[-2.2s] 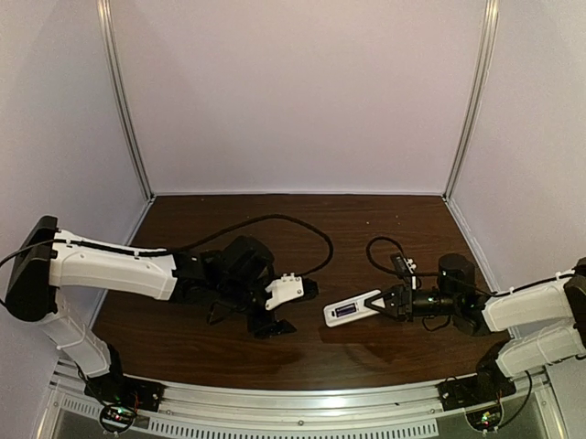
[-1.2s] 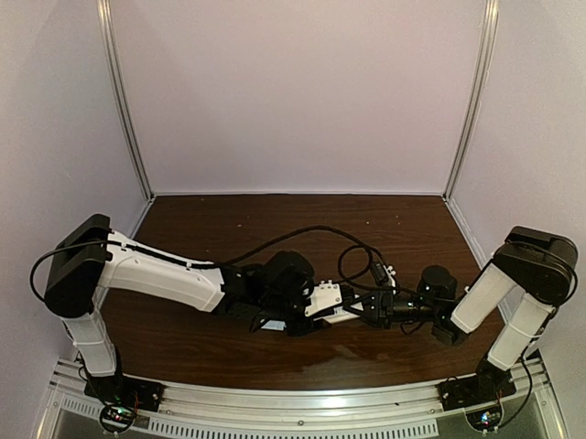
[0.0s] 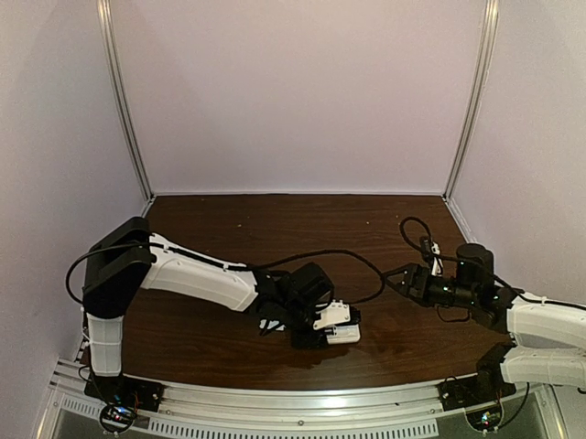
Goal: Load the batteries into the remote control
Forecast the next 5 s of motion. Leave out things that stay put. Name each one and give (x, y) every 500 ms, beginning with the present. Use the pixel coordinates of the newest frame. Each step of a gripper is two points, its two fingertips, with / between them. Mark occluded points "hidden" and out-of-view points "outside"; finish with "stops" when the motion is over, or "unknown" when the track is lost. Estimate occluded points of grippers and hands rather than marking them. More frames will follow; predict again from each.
white battery cover: (273, 325) (273, 325) (273, 325) hidden hidden hidden (273, 325) hidden (293, 311) (308, 294) (307, 301)
robot's left gripper: (324, 327)/(325, 346) (320, 325)/(321, 351) (298, 296)/(300, 316) (284, 317)/(283, 330) (284, 321)/(284, 329) (285, 324)/(285, 326) (285, 313)/(286, 322) (282, 321)/(282, 327) (284, 325)/(284, 326) (307, 298)/(307, 299) (293, 310)/(292, 311)
robot's right gripper: (382, 276)/(397, 286) (386, 278)/(402, 286) (386, 272)/(400, 278) (387, 273)/(401, 278) (387, 274)/(401, 279) (387, 275)/(401, 280) (386, 276)/(400, 280) (386, 276)/(400, 281) (386, 276)/(398, 279) (394, 257)/(398, 250) (369, 286)/(360, 263)

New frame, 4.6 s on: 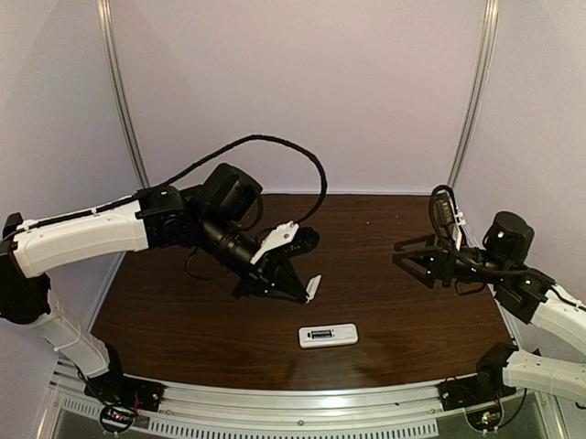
white battery cover: (313, 288) (307, 305) (307, 323) (307, 327) (303, 330) (302, 317) (313, 311) (313, 310) hidden hidden (317, 325)
robot's left gripper: (305, 299)/(305, 300) (291, 315)/(290, 316) (289, 330)/(288, 331) (287, 332)/(286, 333) (286, 331)/(282, 334) (289, 259)/(269, 301) (281, 256)/(278, 293) (300, 289)/(293, 317) (310, 303)/(303, 324) (311, 307)/(307, 319) (311, 316)/(310, 328)
robot's right gripper: (393, 258)/(395, 247) (357, 296)/(345, 269) (328, 334)/(317, 300) (319, 334)/(313, 316) (313, 333)/(313, 332) (314, 321)/(314, 321) (327, 304)/(327, 304) (318, 311)/(318, 311) (317, 314)/(317, 314) (317, 314)/(317, 314) (356, 273)/(361, 277)

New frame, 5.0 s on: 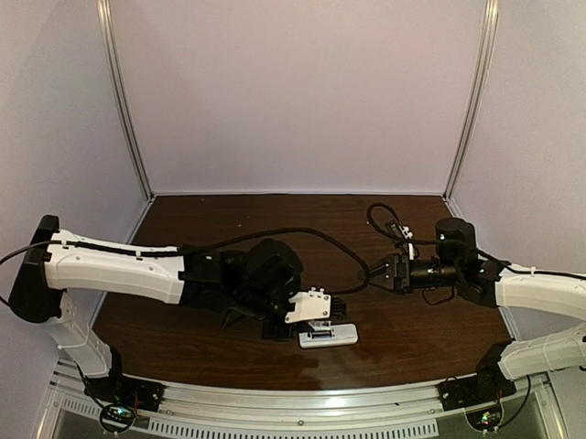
robot's left gripper: (312, 318)/(311, 329) (313, 328)/(314, 337) (316, 328)/(317, 337) (316, 331)/(317, 340) (317, 330)/(319, 339) (317, 328)/(318, 343) (318, 319)/(320, 338) (306, 309)/(310, 319) (309, 324)/(311, 329) (307, 326)/(309, 330) (307, 333)/(309, 336)
robot's right gripper: (358, 276)/(364, 280) (366, 306)/(375, 308) (368, 308)/(377, 312) (370, 305)/(379, 309) (371, 304)/(380, 308) (371, 304)/(380, 308) (372, 303)/(380, 307) (373, 313)/(379, 315) (364, 327)/(370, 330) (360, 331)/(365, 333) (357, 332)/(362, 334)

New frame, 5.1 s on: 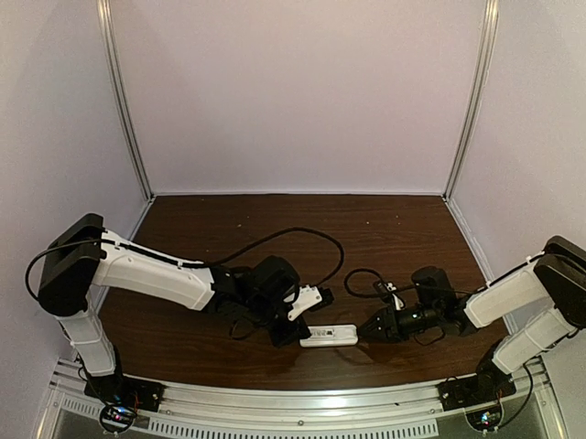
white remote control: (328, 336) (328, 336) (328, 336) (328, 336) (328, 336) (328, 336) (328, 336) (328, 336) (334, 322) (342, 262) (338, 239)
white battery cover: (320, 333) (320, 333) (320, 333) (320, 333) (320, 333) (320, 333) (320, 333) (320, 333) (325, 320) (332, 263) (327, 240)
robot's left gripper: (307, 332)/(309, 336) (308, 334)/(309, 336) (311, 334)/(312, 336) (317, 332)/(318, 334) (322, 328)/(325, 336) (310, 303)/(317, 329) (304, 321)/(305, 349) (324, 328)/(325, 349) (328, 327)/(329, 345) (337, 250)/(340, 271) (336, 235)/(337, 254)
robot's right gripper: (357, 332)/(362, 334) (355, 331)/(360, 333) (354, 331)/(359, 333) (354, 328)/(359, 330) (365, 308)/(369, 311) (377, 289)/(383, 293) (385, 279)/(392, 283) (392, 274)/(399, 280) (395, 273)/(402, 278) (395, 239)/(393, 235) (378, 228)/(370, 205)

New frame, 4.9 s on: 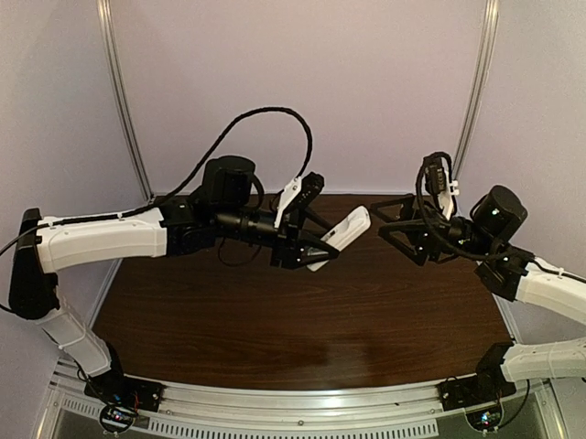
white remote control: (338, 239) (336, 238) (335, 239) (334, 264) (332, 289) (332, 309) stops
robot's left gripper: (335, 234)/(337, 253) (336, 234)/(335, 253) (335, 236)/(334, 254) (279, 196)/(287, 229) (243, 206)/(265, 230) (238, 215)/(261, 237) (235, 220)/(259, 242) (233, 219)/(258, 241) (237, 211)/(262, 229) (237, 213)/(262, 218) (223, 270)/(249, 272)
robot's right gripper: (380, 229)/(371, 206) (347, 233)/(342, 211) (340, 226)/(338, 210) (323, 218)/(330, 210) (315, 276)/(329, 268) (314, 304)/(327, 292) (310, 309)/(323, 297) (307, 311)/(322, 297) (298, 302)/(324, 282) (363, 236)/(388, 233) (383, 269)/(406, 269)

